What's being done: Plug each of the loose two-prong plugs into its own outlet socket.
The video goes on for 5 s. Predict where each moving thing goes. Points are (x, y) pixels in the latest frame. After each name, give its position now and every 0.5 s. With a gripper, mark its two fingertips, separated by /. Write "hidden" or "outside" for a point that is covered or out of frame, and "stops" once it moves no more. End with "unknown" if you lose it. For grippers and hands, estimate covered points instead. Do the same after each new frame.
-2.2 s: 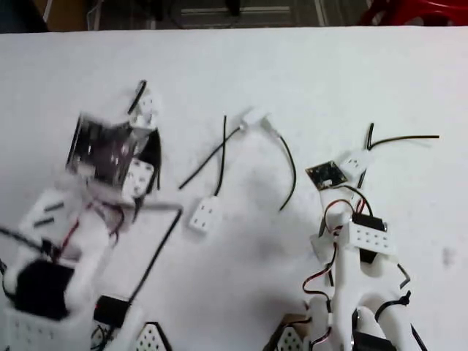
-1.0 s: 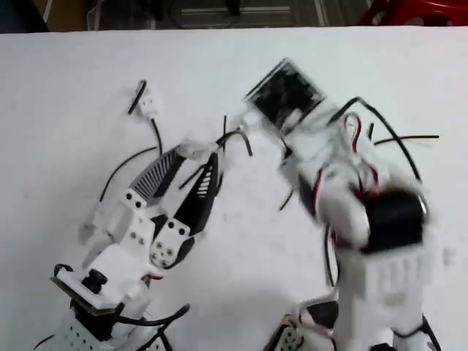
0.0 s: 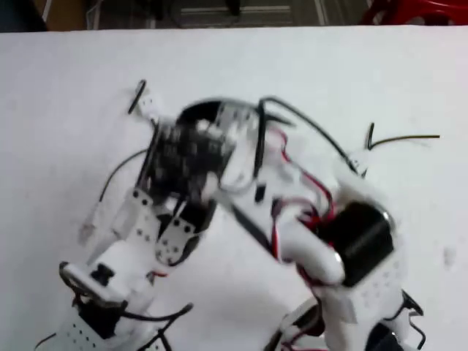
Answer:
left gripper: (183, 146)/(217, 154) (189, 144)/(219, 154) (186, 145)/(219, 154) (192, 143)/(219, 151) (176, 151)/(203, 159) (160, 159)/(186, 167) (156, 173)/(181, 181) (161, 191)/(184, 199) (172, 204)/(192, 214) (185, 211)/(202, 223) (189, 207)/(207, 218)
right gripper: (174, 148)/(178, 120) (197, 140)/(202, 105) (188, 141)/(192, 112) (223, 113)/(235, 76) (283, 148)/(298, 126) (344, 183)/(360, 176) (360, 214)/(376, 212) (347, 241)/(362, 240) (341, 253)/(357, 251) stops

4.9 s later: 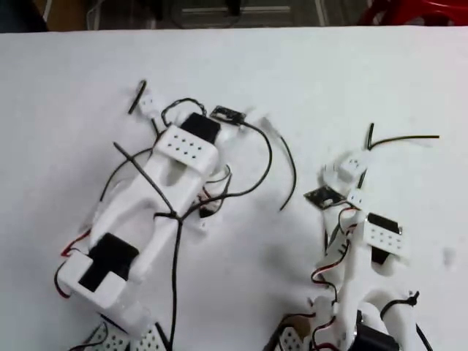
left gripper: (187, 205)/(205, 216) (195, 214)/(212, 227) (189, 210)/(206, 222) (188, 208)/(205, 220) (184, 205)/(200, 216) (180, 200)/(196, 211) (180, 203)/(196, 214) (179, 206)/(195, 217) (179, 210)/(196, 221) (180, 216)/(202, 231) (178, 216)/(207, 234)

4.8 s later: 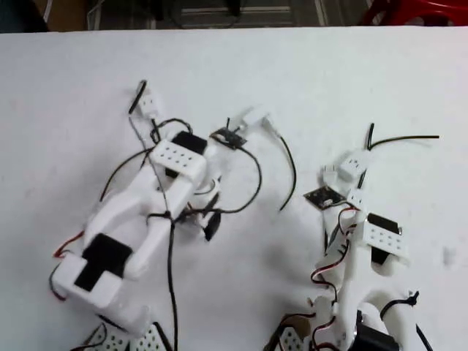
white plug with short black cord: (194, 222) (188, 215) (188, 192) (185, 170) (172, 150) (160, 130) stops
white outlet socket with black cord: (198, 218) (196, 214) (196, 189) (193, 166) (179, 145) (165, 125) (171, 126) stops
left gripper: (180, 219)/(208, 240) (175, 212)/(207, 224) (175, 191)/(203, 203) (173, 170)/(198, 181) (159, 151)/(189, 159) (145, 132)/(180, 136) (106, 96)/(145, 95) (75, 147)/(110, 140) (46, 220)/(75, 208) (52, 244)/(80, 233) (54, 245)/(81, 234)
right gripper: (341, 254)/(356, 252) (341, 254)/(356, 252) (341, 254)/(356, 252) (341, 254)/(356, 252) (341, 254)/(356, 252) (341, 254)/(356, 252) (341, 254)/(356, 252) (344, 243)/(360, 241) (347, 229)/(364, 228) (348, 203)/(370, 203) (339, 189)/(369, 190)

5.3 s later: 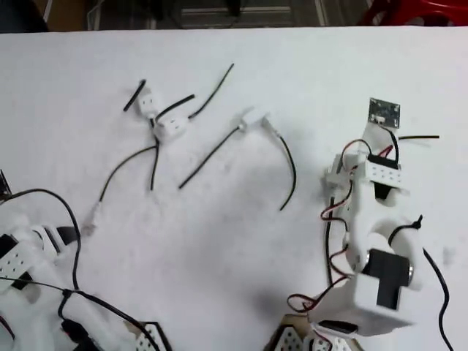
white outlet socket with black cord: (355, 162) (365, 155) (368, 155) (372, 158) (367, 154) (371, 147) (355, 143) (240, 205) (217, 246) (207, 255) (207, 256)
left gripper: (53, 244)/(80, 233) (53, 244)/(80, 233) (52, 243)/(79, 232) (52, 243)/(79, 232) (52, 243)/(79, 232) (52, 243)/(79, 232) (52, 243)/(79, 232) (42, 250)/(67, 238) (39, 250)/(65, 238) (40, 247)/(65, 234) (45, 234)/(72, 220)
right gripper: (346, 179)/(379, 184) (351, 160)/(382, 165) (356, 152)/(386, 159) (358, 155)/(384, 163) (356, 152)/(379, 158) (360, 146)/(382, 148) (344, 147)/(366, 140) (233, 213)/(249, 197) (208, 253)/(227, 240) (202, 255)/(224, 236) (230, 217)/(252, 197)

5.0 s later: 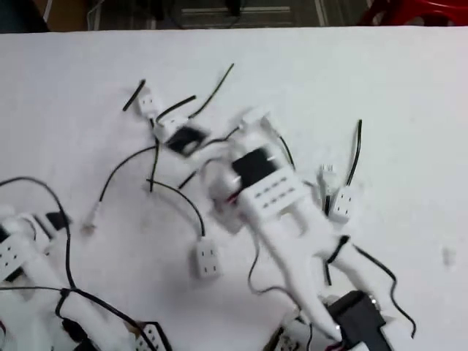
white plug with curved black cord: (92, 218) (92, 218) (92, 218) (92, 218) (89, 216) (90, 199) (108, 165) (126, 132) (125, 150) (128, 151) (137, 132)
left gripper: (45, 234)/(72, 220) (67, 238)/(107, 233) (69, 236)/(107, 233) (77, 225)/(120, 221) (76, 216)/(101, 214) (81, 199)/(98, 199) (98, 166)/(117, 166) (115, 132)/(136, 132) (117, 147)/(133, 144) (120, 144)/(133, 141) (124, 123)/(136, 121)
right gripper: (230, 217)/(252, 197) (284, 216)/(312, 208) (286, 222)/(314, 214) (286, 222)/(314, 214) (286, 224)/(314, 216) (285, 224)/(313, 216) (284, 226)/(312, 217) (282, 227)/(310, 219) (282, 227)/(310, 219) (274, 222)/(302, 212) (256, 210)/(284, 197)

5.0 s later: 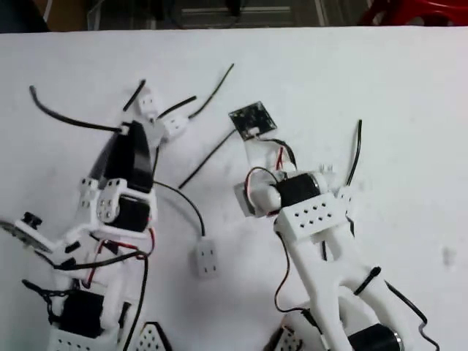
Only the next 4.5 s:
white plug with curved black cord: (137, 132) (153, 136) (153, 133) (148, 127) (146, 122) (131, 136) (107, 173) (95, 218) stops
white outlet socket with black cord: (207, 256) (207, 256) (207, 256) (207, 256) (207, 256) (207, 256) (207, 256) (207, 256) (207, 256) (208, 243)
left gripper: (124, 123)/(136, 121) (141, 131)/(145, 124) (142, 130)/(146, 123) (139, 129)/(143, 123) (139, 131)/(143, 125) (122, 144)/(126, 139) (101, 178)/(110, 173) (90, 214)/(102, 203) stops
right gripper: (256, 210)/(284, 197) (232, 190)/(258, 174) (194, 166)/(219, 146) (178, 143)/(204, 124) (188, 134)/(215, 117) (221, 151)/(249, 137) (214, 210)/(241, 195) (192, 250)/(216, 230) (190, 273)/(211, 248) (197, 255)/(216, 235)

